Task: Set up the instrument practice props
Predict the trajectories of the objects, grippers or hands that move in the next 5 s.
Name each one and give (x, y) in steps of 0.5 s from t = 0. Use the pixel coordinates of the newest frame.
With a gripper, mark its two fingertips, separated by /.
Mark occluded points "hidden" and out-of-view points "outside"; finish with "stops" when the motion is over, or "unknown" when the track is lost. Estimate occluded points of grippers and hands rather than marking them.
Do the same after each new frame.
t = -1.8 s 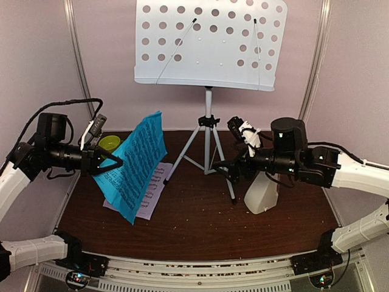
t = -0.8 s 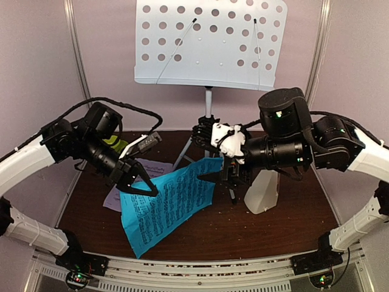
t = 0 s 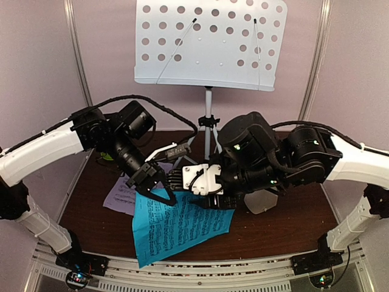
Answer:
blue sheet music: (181, 218) (184, 218) (187, 215) (188, 200) (186, 159) (196, 98) (209, 57) (227, 28) (239, 35) (250, 44) (271, 57)
robot's left gripper: (174, 204)/(174, 204) (178, 205)/(178, 205) (179, 204)/(179, 205) (165, 181)/(166, 191) (129, 133)/(137, 151) (137, 121)/(146, 135) (122, 68)/(136, 75) (139, 47)/(155, 53) (172, 40)/(187, 49) (170, 33)/(192, 51) (151, 57)/(171, 86)
robot's right gripper: (191, 202)/(190, 180) (191, 204)/(190, 187) (191, 200)/(191, 196) (192, 195)/(192, 195) (207, 148)/(207, 148) (228, 90)/(228, 90) (255, 38)/(255, 38) (271, 13)/(271, 13) (279, 10)/(279, 10) (278, 8)/(278, 8) (314, 15)/(314, 15)

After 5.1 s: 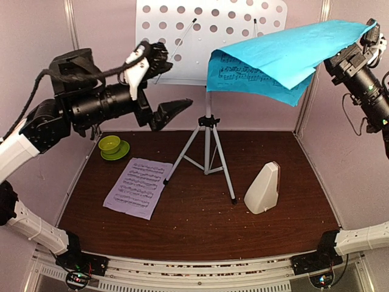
blue sheet music: (277, 60) (254, 107) (254, 95) (238, 91) (237, 100) (250, 88) (266, 66) (271, 41) (260, 32) (252, 32) (247, 31)
robot's left gripper: (172, 66)/(190, 101) (207, 63)/(221, 85) (227, 62)/(227, 62) (208, 75)/(208, 75) (204, 75)/(204, 75) (214, 73)/(214, 74) (165, 22)/(177, 25) (169, 24)/(188, 32) (172, 35)/(185, 42) (179, 40)/(184, 42) (184, 40)/(184, 40)
robot's right gripper: (311, 30)/(311, 30) (291, 83)/(291, 83) (293, 94)/(293, 95) (282, 78)/(288, 79) (272, 77)/(275, 76) (279, 60)/(279, 60) (302, 32)/(302, 32) (302, 9)/(302, 9) outside outside outside

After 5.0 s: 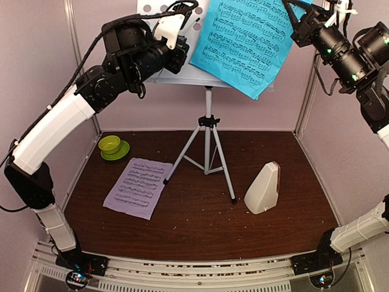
blue sheet music: (247, 31) (232, 30) (207, 30) (190, 27) (182, 29) (182, 28) (181, 28) (181, 27) (182, 27) (185, 31) (186, 31)
robot's left gripper: (184, 40)/(184, 40) (186, 38)/(186, 38) (186, 39)/(186, 39) (187, 39)/(187, 39) (187, 39)/(187, 39) (187, 39)/(187, 39) (181, 33)/(191, 40) (178, 29)/(194, 39) (168, 32)/(182, 39) (174, 33)/(187, 41) (184, 40)/(192, 45)

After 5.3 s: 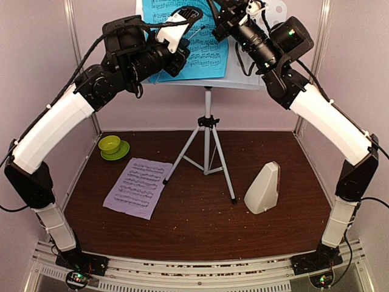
blue sheet music: (186, 31) (179, 33) (171, 34) (165, 35) (163, 35) stops
robot's left gripper: (187, 43)/(187, 43) (187, 43)/(187, 43) (187, 43)/(187, 43) (187, 43)/(188, 44) (184, 40)/(193, 47) (177, 34)/(198, 51) (153, 1)/(178, 12) outside/(172, 7) outside/(162, 5) (92, 25)/(115, 22) (76, 94)/(96, 84)
robot's right gripper: outside outside outside outside outside (191, 1)/outside (190, 6)/outside (210, 2)/outside (217, 1)/outside (227, 8)/(253, 6) (238, 42)/(257, 44)

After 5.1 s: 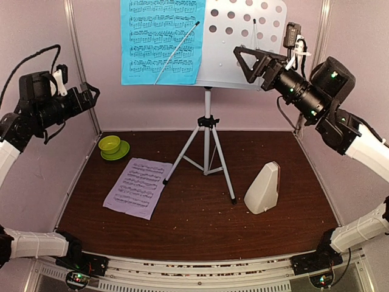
purple sheet music: (139, 188) (139, 188) (139, 188) (139, 188) (139, 188) (141, 191) (146, 194) (153, 198) (158, 200) (150, 199) (141, 189)
robot's left gripper: (79, 102)/(99, 91) (105, 158)/(124, 150) (108, 182)/(127, 175) (100, 194)/(113, 184) (114, 187)/(121, 180) (123, 195)/(130, 187) (129, 204)/(136, 195) (136, 203)/(143, 195) (147, 210)/(152, 204) (145, 201)/(147, 200) (135, 194)/(135, 194)
robot's right gripper: (236, 49)/(254, 52) (226, 108)/(245, 106) (220, 133)/(239, 128) (214, 140)/(232, 134) (210, 136)/(229, 129) (209, 137)/(228, 130) (209, 137)/(228, 130) (210, 137)/(228, 129) (197, 184)/(208, 165) (199, 197)/(210, 177) (208, 180)/(221, 169)

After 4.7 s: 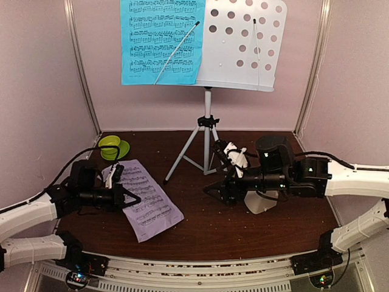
purple sheet music: (142, 199) (143, 183) (164, 168) (168, 155) (164, 148) (177, 163) (195, 181) (205, 190) (203, 196) (201, 186) (206, 147)
robot's left gripper: (140, 200)/(140, 200) (138, 190)/(138, 190) (157, 189)/(157, 189) (161, 178)/(161, 178) (157, 172)/(157, 173) (140, 159)/(149, 176) (140, 142)/(149, 169) (170, 153)/(172, 186) (186, 170)/(184, 182) (179, 173)/(179, 173) (163, 140)/(163, 140)
robot's right gripper: (204, 190)/(217, 171) (208, 175)/(220, 165) (207, 173)/(215, 166) (204, 173)/(209, 167) (204, 170)/(204, 170) (216, 163)/(216, 163) (235, 184)/(235, 184) (240, 189)/(240, 189) (238, 189)/(238, 189) (236, 189)/(243, 170) (255, 165)/(268, 146)

